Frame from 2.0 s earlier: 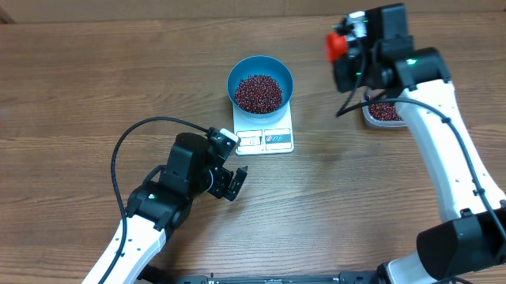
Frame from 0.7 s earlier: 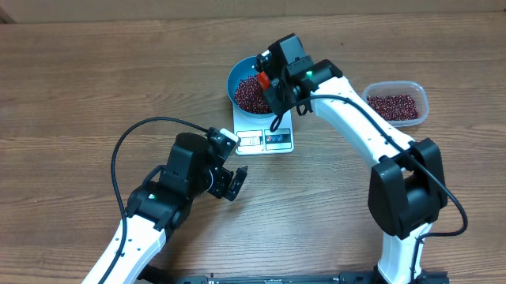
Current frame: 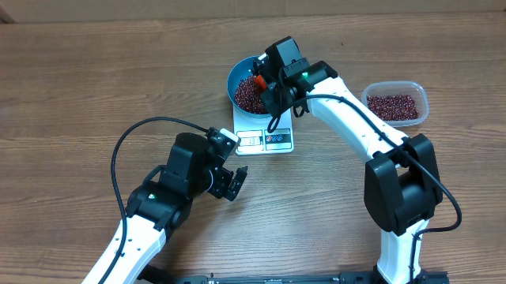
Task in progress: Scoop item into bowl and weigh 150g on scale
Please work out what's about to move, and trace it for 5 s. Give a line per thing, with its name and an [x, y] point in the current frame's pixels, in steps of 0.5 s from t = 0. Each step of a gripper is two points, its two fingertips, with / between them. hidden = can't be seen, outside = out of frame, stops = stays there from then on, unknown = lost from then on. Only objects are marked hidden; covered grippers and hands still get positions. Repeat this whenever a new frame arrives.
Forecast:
red scoop with blue handle: [263, 84] [265, 80] [267, 77] [269, 75] [271, 73] [271, 74] [271, 76] [275, 75] [275, 75] [270, 79] [280, 71]
robot's right gripper: [272, 99]/[272, 99] [273, 92]/[273, 92] [277, 93]/[277, 93] [278, 88]/[278, 88] [279, 89]/[279, 89] [279, 90]/[279, 90] [281, 91]/[281, 91] [286, 89]/[286, 89] [283, 90]/[283, 90] [277, 92]/[277, 92] [291, 82]/[291, 82]

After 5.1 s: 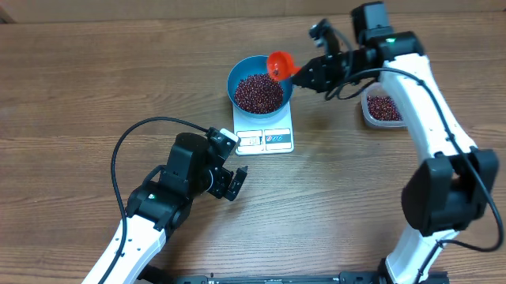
red scoop with blue handle: [285, 67] [356, 70] [398, 72] hidden hidden [406, 93] [398, 104] [391, 112] stops
robot's right gripper: [298, 79]/[298, 79] [370, 74]/[370, 74] [412, 99]/[412, 99] [411, 105]/[411, 105] [407, 103]/[407, 103] [406, 98]/[406, 98] [386, 101]/[391, 110] [378, 101]/[393, 125] [379, 111]/[399, 135] [394, 125]/[428, 145] [396, 133]/[434, 150]

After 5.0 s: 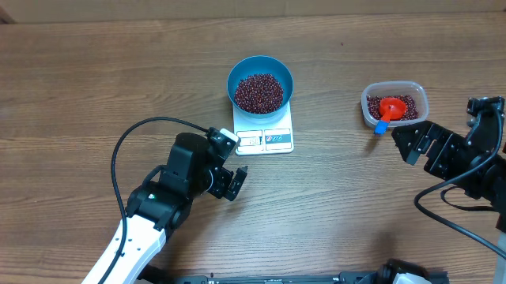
robot's left gripper: [211, 149]/[245, 170] [211, 149]/[245, 170] [211, 149]/[245, 170] [211, 149]/[245, 170] [211, 149]/[245, 170] [211, 149]/[245, 170] [211, 149]/[245, 170] [209, 150]/[243, 171] [171, 148]/[212, 161] [136, 163]/[180, 164] [135, 166]/[178, 166]
robot's right gripper: [396, 133]/[434, 150] [385, 129]/[431, 132] [370, 143]/[413, 138] [359, 156]/[400, 150] [357, 161]/[397, 155] stops

